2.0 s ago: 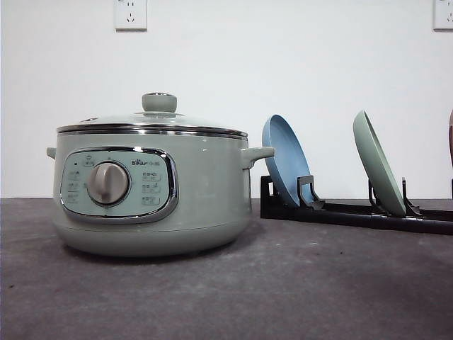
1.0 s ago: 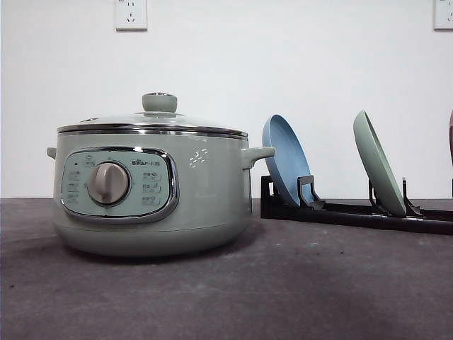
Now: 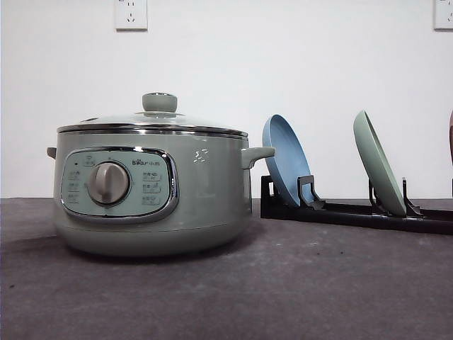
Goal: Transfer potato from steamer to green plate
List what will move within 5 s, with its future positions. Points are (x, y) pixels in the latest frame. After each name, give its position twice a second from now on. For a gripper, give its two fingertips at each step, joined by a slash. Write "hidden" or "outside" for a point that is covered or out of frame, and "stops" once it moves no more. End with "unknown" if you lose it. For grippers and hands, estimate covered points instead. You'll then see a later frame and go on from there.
green plate: (379, 164) (379, 164) (379, 164) (379, 164) (379, 164) (379, 164) (379, 165) (379, 97) (397, 42) (415, 66) (417, 185)
right gripper: outside outside outside (352, 37)/(402, 70) (338, 68)/(381, 98) (337, 107)/(370, 124) (351, 121)/(364, 122) (351, 46)/(362, 44) outside outside (378, 225)/(386, 211)

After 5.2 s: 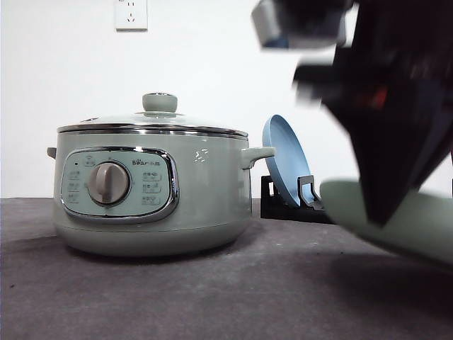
green plate: (418, 225) (403, 271) (398, 283) stops
left gripper: outside outside outside outside (57, 9)/(99, 0) (63, 28)/(111, 0) (77, 44)/(132, 12) (118, 68)/(174, 47) (136, 99)/(189, 84) (139, 112)/(184, 102) (143, 113)/(180, 107)
right gripper: (378, 225)/(386, 211) (341, 289)/(350, 273) (273, 322)/(328, 287) (258, 58)/(322, 93) (403, 0)/(449, 7) outside outside outside outside outside outside

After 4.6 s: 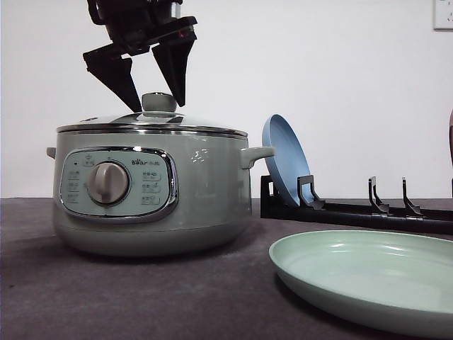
glass steamer lid: (154, 119) (154, 119) (155, 112) (161, 74) (147, 70) (59, 80) (40, 82) (21, 84) (13, 84) stops
left gripper: (140, 114)/(182, 106) (144, 112)/(179, 107) (148, 102)/(178, 100) (150, 57)/(181, 52) (137, 49)/(169, 50) (57, 63)/(86, 64) (35, 65)/(66, 65) (14, 66)/(45, 66) (5, 67)/(37, 67) stops
right gripper: outside outside outside outside outside outside outside (171, 42)/(218, 76) (140, 102)/(186, 117) (125, 161)/(170, 164) (134, 187)/(171, 190)

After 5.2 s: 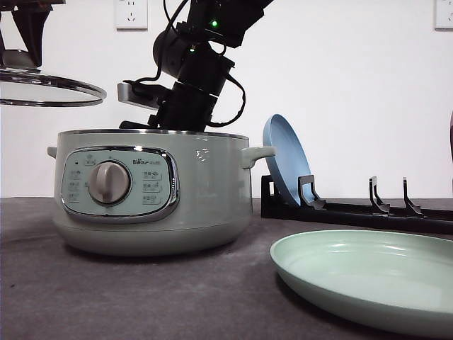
glass steamer lid: (15, 84) (15, 84) (15, 84) (15, 84) (15, 84) (17, 84) (18, 84) (18, 84) (26, 84) (59, 81) (102, 79)
orange-brown potato: hidden hidden hidden hidden (436, 92) (401, 208) (388, 257) stops
left gripper: (7, 67)/(39, 67) (7, 67)/(39, 67) (7, 67)/(39, 67) (7, 67)/(39, 67) (7, 67)/(39, 67) (9, 67)/(41, 67) (9, 67)/(42, 67) (9, 67)/(42, 67) (19, 67)/(51, 67) (52, 64)/(84, 64) (93, 59)/(125, 61)
right gripper: (139, 196)/(170, 198) outside outside outside (413, 113)/(452, 106) (367, 228)/(419, 217) (348, 271)/(420, 261) (352, 66)/(416, 89) outside outside outside

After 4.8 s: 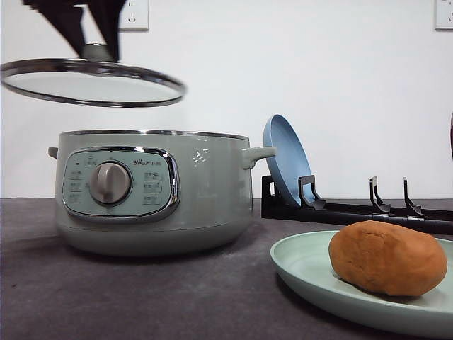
glass steamer lid: (93, 79) (118, 80) (142, 82) (145, 97) (148, 111) (152, 116) (153, 118) stops
left gripper: (85, 59)/(116, 61) (110, 59)/(142, 62) (133, 59)/(167, 62) (137, 76)/(170, 79) (140, 94)/(173, 96) (144, 101)/(176, 102) (146, 107)/(177, 106) (146, 108)/(177, 106) stops

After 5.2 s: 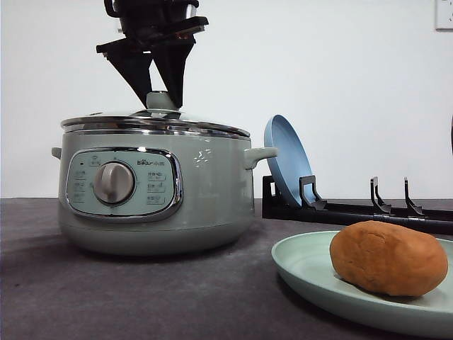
left gripper: (149, 108)/(180, 108) (150, 109)/(178, 108) (151, 110)/(178, 108) (151, 110)/(180, 107) (148, 106)/(192, 98) (137, 74)/(185, 57) outside outside outside outside outside

